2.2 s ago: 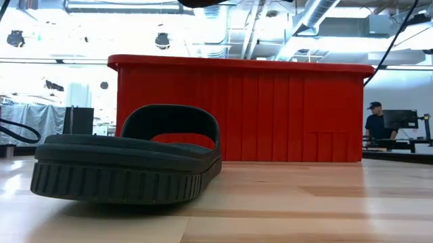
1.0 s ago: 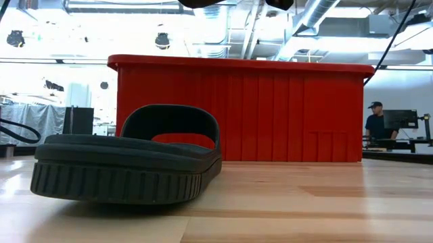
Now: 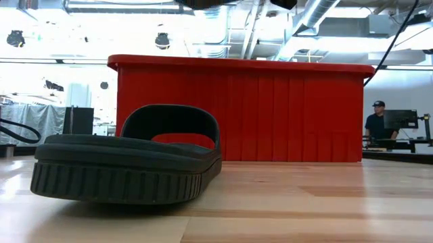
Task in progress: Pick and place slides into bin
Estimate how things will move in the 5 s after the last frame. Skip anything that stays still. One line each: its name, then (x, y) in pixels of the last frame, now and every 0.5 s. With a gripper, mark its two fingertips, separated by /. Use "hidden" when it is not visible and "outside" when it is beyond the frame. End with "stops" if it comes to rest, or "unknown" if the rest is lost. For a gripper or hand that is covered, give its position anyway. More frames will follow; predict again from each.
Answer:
black slide sandal: (202, 1) hidden (225, 1) (238, 47) (244, 76) hidden hidden hidden hidden hidden hidden
robot's right gripper: outside outside outside (256, 27)/(256, 28) (250, 56)/(250, 56) (245, 82)/(245, 82) (240, 94)/(240, 95) (236, 101)/(236, 101) (234, 101)/(234, 101) (237, 104)/(237, 104) (237, 105)/(237, 106)

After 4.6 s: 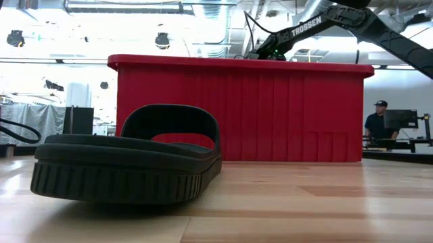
robot's right gripper: (237, 104)/(237, 104) (238, 106)/(238, 106) (239, 114)/(239, 114) (234, 119)/(235, 119) (239, 121)/(239, 121) (239, 121)/(240, 121) (239, 121)/(239, 121) (238, 120)/(239, 121) (235, 91)/(236, 93) (239, 37)/(238, 43) outside

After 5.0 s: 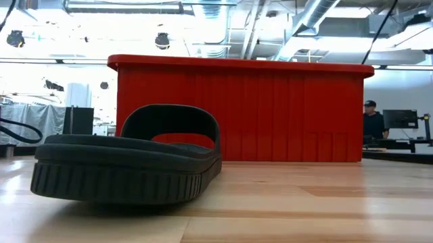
robot's right gripper: outside outside outside outside/(217, 5) (187, 9)/(206, 18) (189, 18)/(206, 25) (164, 81)/(182, 81) (157, 113)/(176, 109) (159, 95)/(178, 92) (170, 102)/(183, 96) (177, 122)/(184, 118)

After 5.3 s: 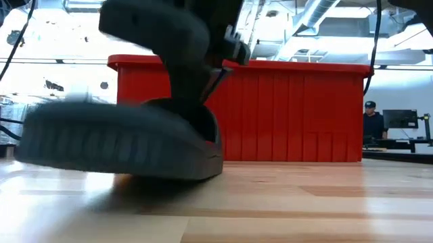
black slide sandal: (123, 139) (166, 24) hidden (262, 5) hidden hidden hidden hidden hidden hidden hidden
robot's right gripper: (180, 122)/(180, 122) outside outside outside (259, 17)/(259, 17) (257, 69)/(257, 69) (262, 96)/(262, 96) (267, 113)/(267, 113) (269, 121)/(269, 121) stops

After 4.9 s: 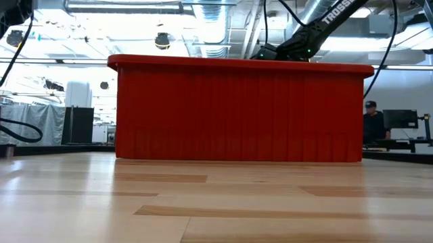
robot's right gripper: (268, 123)/(268, 122) (267, 123)/(267, 122) (266, 124)/(267, 121) (267, 125)/(267, 121) (269, 124)/(269, 120) (268, 94)/(269, 91) (276, 5)/(280, 6) outside outside outside outside

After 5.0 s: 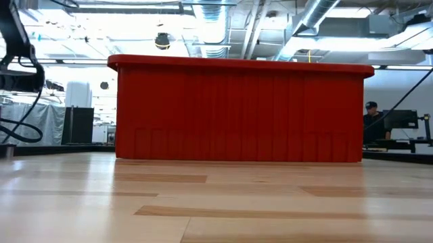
robot's left gripper: outside outside outside outside outside outside outside (58, 12)/outside (62, 22)/outside (60, 50)/(16, 24) (69, 56)/(31, 32)

